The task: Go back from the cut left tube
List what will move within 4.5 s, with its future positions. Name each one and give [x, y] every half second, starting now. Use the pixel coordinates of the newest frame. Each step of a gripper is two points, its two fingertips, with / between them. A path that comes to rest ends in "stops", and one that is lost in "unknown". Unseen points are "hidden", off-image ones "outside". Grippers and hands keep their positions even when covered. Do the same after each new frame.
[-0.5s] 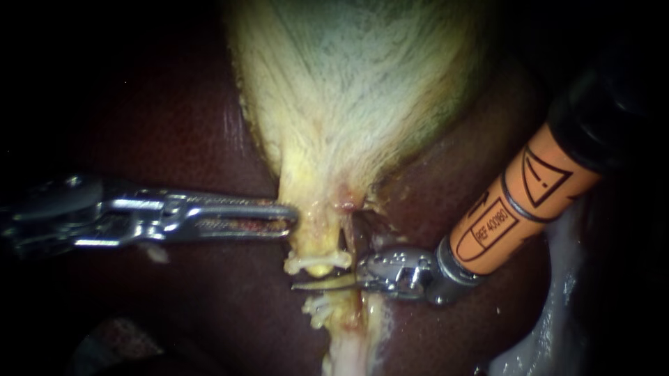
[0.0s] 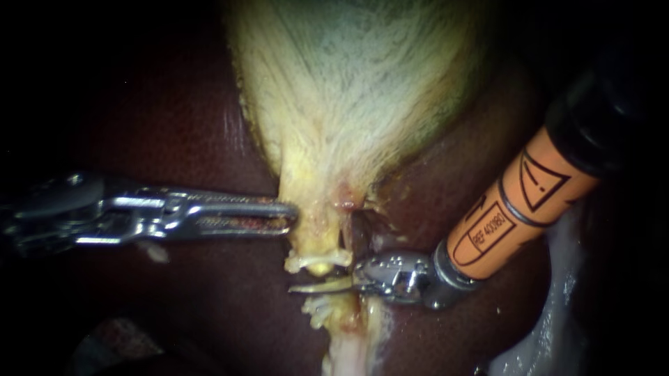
yellow clipped tube stump: [317, 239] [317, 239] [317, 239] [317, 239] [317, 239] [317, 239] [317, 239] [317, 239] [331, 240] [339, 242]
left gripper: [298, 211]/[292, 227] [298, 211]/[292, 227] [299, 211]/[293, 227] [299, 210]/[293, 227] [296, 205]/[290, 223] [295, 202]/[289, 220] [295, 202]/[289, 219] [295, 202]/[289, 220] [319, 209]/[313, 226] [332, 213]/[326, 229]
right gripper: [289, 288]/[289, 291] [289, 287]/[290, 298] [289, 286]/[292, 305] [289, 280]/[296, 312] [292, 286]/[300, 329] [337, 277]/[348, 325] [395, 238]/[406, 290] [424, 209]/[436, 265] [421, 205]/[433, 261] [419, 206]/[431, 263]

